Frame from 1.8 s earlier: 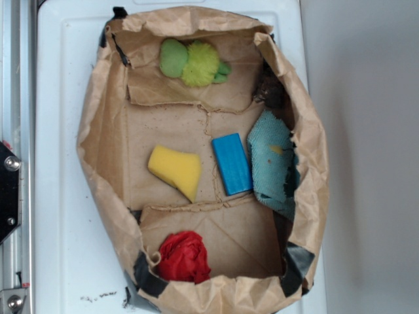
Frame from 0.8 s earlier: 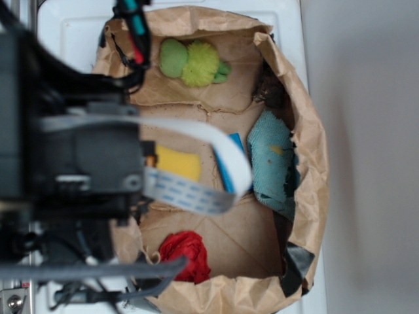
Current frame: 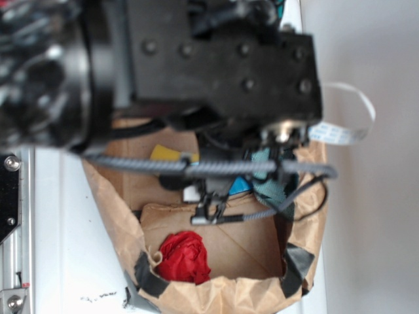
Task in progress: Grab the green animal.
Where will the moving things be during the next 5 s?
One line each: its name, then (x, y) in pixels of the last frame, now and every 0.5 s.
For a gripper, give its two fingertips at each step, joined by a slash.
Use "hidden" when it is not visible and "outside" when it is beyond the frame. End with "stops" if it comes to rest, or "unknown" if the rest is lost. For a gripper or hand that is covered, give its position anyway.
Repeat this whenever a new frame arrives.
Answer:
robot's right gripper: (210, 100)/(209, 169) (203, 68)/(201, 131) (202, 66)/(200, 128) (211, 63)/(210, 124) (214, 52)/(214, 113) (219, 40)/(220, 100) (227, 34)/(232, 93) (205, 41)/(207, 100) (196, 52)/(194, 115) (188, 65)/(186, 126) (204, 48)/(205, 109)

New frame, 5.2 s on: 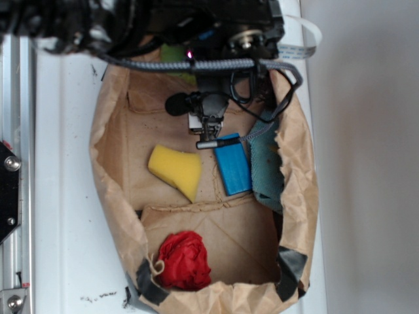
green plush animal: (192, 63) (192, 63) (192, 63) (192, 64) (189, 68) (188, 69) (188, 77) stops
robot's right gripper: (210, 43)/(212, 103) (217, 32)/(221, 92) (222, 42)/(225, 99) (228, 55)/(230, 97) (230, 67)/(231, 84) (231, 68)/(231, 83) (212, 83)/(212, 100) (200, 90)/(200, 109) (211, 68)/(211, 105) (216, 46)/(217, 109) (213, 47)/(213, 108)

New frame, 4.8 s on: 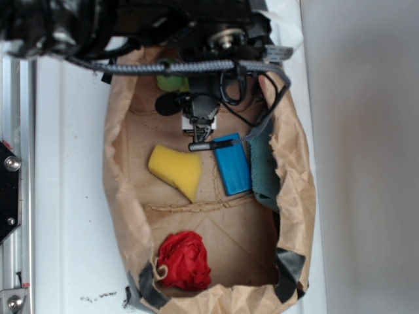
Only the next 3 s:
green plush animal: (188, 78) (188, 78) (188, 78) (186, 83) (182, 93) (175, 100) (156, 97)
robot's right gripper: (213, 46)/(212, 107) (216, 45)/(217, 104) (227, 57)/(227, 114) (227, 75)/(225, 128) (221, 86)/(220, 118) (209, 93)/(208, 110) (199, 93)/(199, 110)

